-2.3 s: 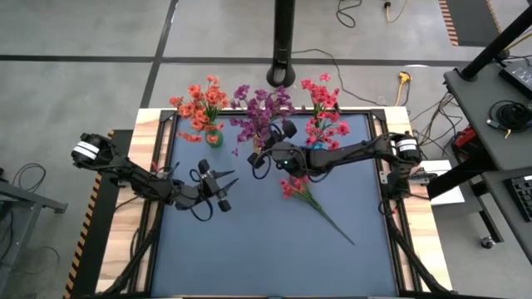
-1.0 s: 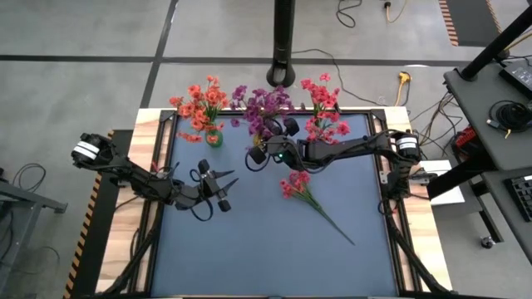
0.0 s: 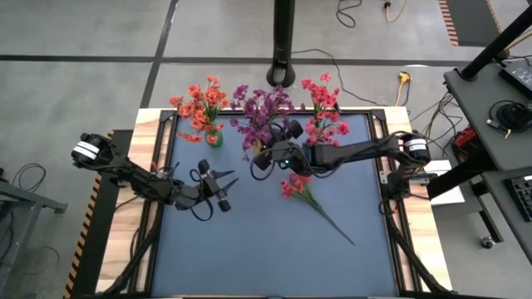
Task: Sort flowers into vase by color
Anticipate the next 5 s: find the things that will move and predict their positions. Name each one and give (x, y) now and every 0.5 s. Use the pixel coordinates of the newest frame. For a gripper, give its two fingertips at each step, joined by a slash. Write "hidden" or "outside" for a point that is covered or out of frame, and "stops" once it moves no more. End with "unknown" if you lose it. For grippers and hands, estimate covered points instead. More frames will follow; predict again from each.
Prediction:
pink flower bunch: (306, 197) (306, 197) (306, 197) (306, 197) (306, 197) (306, 197) (306, 197) (305, 197) (301, 196) (288, 196) (287, 215)
robot's left gripper: (235, 172)/(238, 178) (236, 171)/(239, 177) (239, 172)/(243, 179) (243, 182)/(245, 188) (242, 197)/(244, 204) (238, 199)/(240, 206) (237, 198)/(239, 205) (237, 198)/(239, 205) (237, 198)/(239, 205) (239, 200)/(241, 207) (256, 215)/(257, 223)
robot's right gripper: (260, 136)/(268, 128) (260, 145)/(268, 135) (268, 179)/(272, 167) (295, 201)/(299, 190) (312, 212)/(318, 195) (308, 205)/(316, 192) (305, 203)/(313, 191) (306, 202)/(310, 196) (306, 198)/(306, 198) (292, 200)/(293, 200) (285, 214)/(285, 214)

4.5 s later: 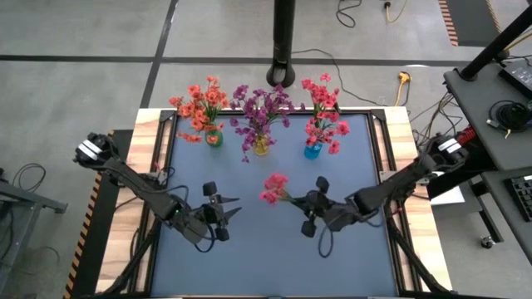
pink flower bunch: (288, 196) (287, 215) (288, 216) (289, 217) (289, 217) (289, 216) (286, 208) (282, 199) (281, 203) (278, 202) (292, 178)
robot's left gripper: (239, 200)/(241, 207) (256, 215)/(257, 223) (271, 208)/(273, 216) (279, 205)/(282, 221) (286, 205)/(287, 219) (289, 204)/(289, 207) (287, 205)/(287, 205) (273, 194)/(273, 194) (273, 195)/(273, 195) (271, 189)/(272, 193) (268, 189)/(272, 200)
robot's right gripper: (292, 200)/(293, 200) (285, 214)/(285, 214) (286, 220)/(286, 219) (286, 218)/(286, 218) (282, 210)/(282, 210) (282, 211)/(282, 211) (281, 208)/(282, 205) (276, 206)/(280, 192) (263, 200)/(267, 190) (267, 192)/(267, 192) (302, 162)/(303, 161)

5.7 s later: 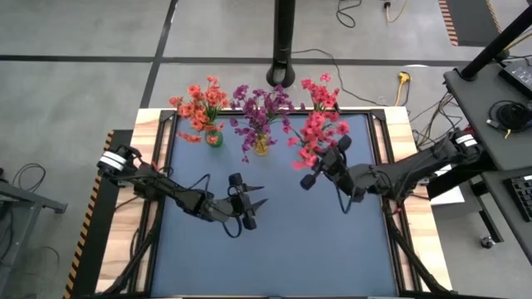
pink flower bunch: (311, 145) (303, 125) (299, 120) (300, 117) (300, 114) stops
robot's right gripper: (304, 144)/(304, 143) (301, 128)/(301, 128) (299, 125)/(299, 125) (301, 122)/(302, 122) (302, 120)/(303, 120) (303, 119)/(303, 119) (303, 117)/(304, 116) stops

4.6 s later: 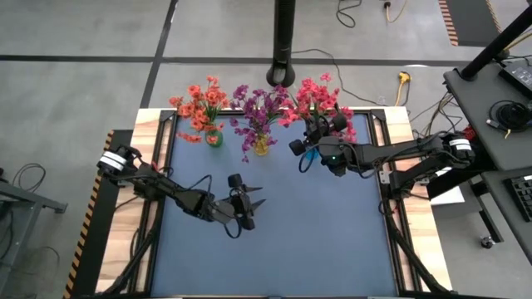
pink flower bunch: (303, 112) (303, 112) (303, 112) (303, 112) (303, 112) (303, 112) (306, 109) (311, 105) (309, 100) (311, 101) (313, 103)
robot's left gripper: (262, 189)/(265, 199) (265, 195)/(266, 205) (267, 200)/(268, 211) stops
robot's right gripper: (305, 116)/(306, 115) (305, 116)/(306, 115) (305, 116)/(306, 115) (305, 116)/(306, 115) (305, 116)/(306, 116) (305, 116)/(306, 115) (306, 116)/(311, 113) (308, 114)/(316, 111) (311, 108)/(312, 108) (311, 111)/(311, 110) (312, 113)/(312, 113)

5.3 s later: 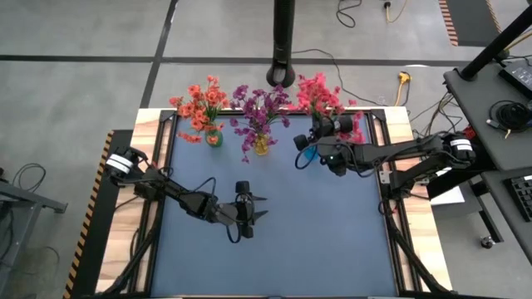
pink flower bunch: (314, 104) (314, 106) (313, 106) (314, 106) (314, 106) (314, 106) (315, 110) (315, 114) (314, 116) (311, 113) (306, 111)
robot's left gripper: (267, 200)/(268, 210) (267, 200)/(268, 210) (267, 200)/(268, 210) (267, 200)/(268, 210) (267, 200)/(268, 210) (267, 200)/(268, 210) (267, 200)/(268, 210) (267, 200)/(268, 210) (266, 197)/(268, 207) (261, 195)/(264, 205) (248, 199)/(250, 210)
robot's right gripper: (313, 114)/(314, 114) (314, 116)/(315, 116) (314, 116)/(315, 116) (313, 115)/(314, 115) (314, 116)/(315, 116) (315, 118)/(315, 117) (314, 118)/(315, 117) (310, 120)/(319, 116) (304, 118)/(317, 111) (310, 108)/(326, 100) (313, 100)/(330, 91)

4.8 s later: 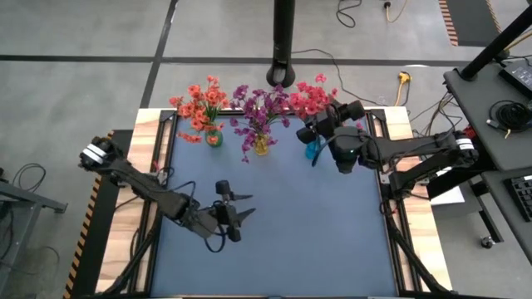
pink flower bunch: (308, 111) (303, 110) (304, 112) (305, 122) (305, 122) (303, 126) stops
robot's left gripper: (253, 197)/(256, 208) (242, 200)/(244, 212) (242, 202)/(244, 214) (242, 202)/(244, 214) (241, 202)/(243, 214) (241, 202)/(243, 214) (241, 202)/(243, 214) (239, 209)/(240, 221) (214, 246)/(211, 259) (207, 283)/(201, 291) (216, 257)/(216, 257)
robot's right gripper: (312, 104)/(328, 96) (316, 93)/(333, 84) (316, 102)/(332, 93) (321, 111)/(336, 101) (321, 110)/(338, 97) (323, 115)/(338, 100) (325, 119)/(338, 102) (328, 127)/(341, 109) (324, 157)/(333, 136) (328, 214)/(331, 190) (314, 220)/(312, 196)

